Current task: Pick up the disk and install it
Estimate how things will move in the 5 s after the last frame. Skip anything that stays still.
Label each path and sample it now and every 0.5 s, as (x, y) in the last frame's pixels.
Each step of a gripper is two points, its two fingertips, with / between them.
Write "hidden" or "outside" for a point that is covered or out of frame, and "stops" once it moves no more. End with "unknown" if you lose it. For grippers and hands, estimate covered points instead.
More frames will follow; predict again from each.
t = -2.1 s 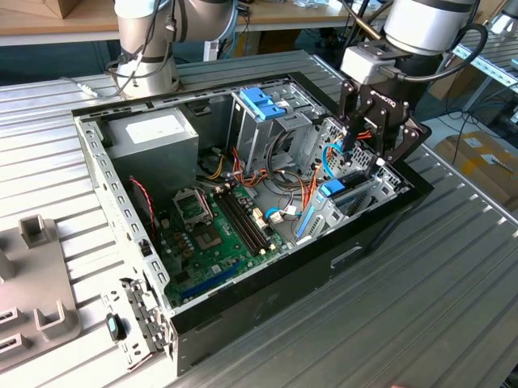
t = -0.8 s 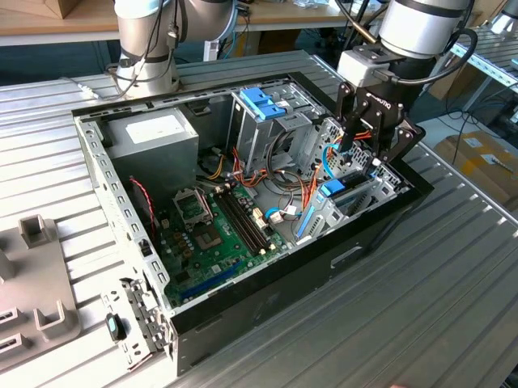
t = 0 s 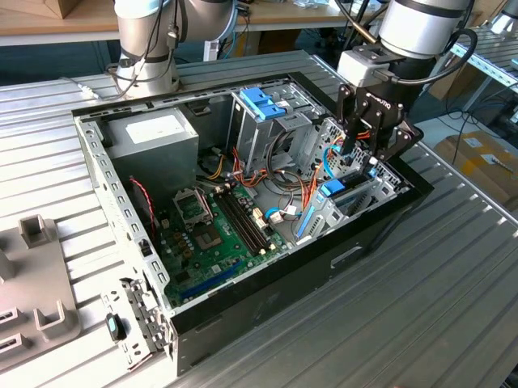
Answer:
gripper: (348, 151)/(368, 169) (352, 157)/(362, 166) (355, 160)/(358, 163) (355, 160)/(358, 163) (355, 160)/(358, 163) (355, 160)/(358, 163) (357, 157)/(360, 160) stops

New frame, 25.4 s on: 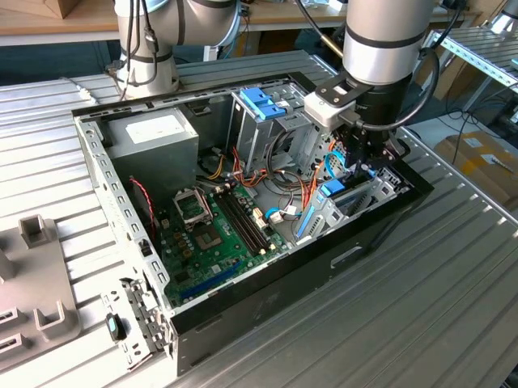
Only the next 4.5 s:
gripper: (354, 163)/(363, 171) (354, 163)/(363, 171) (348, 166)/(357, 174) (345, 168)/(354, 176) stops

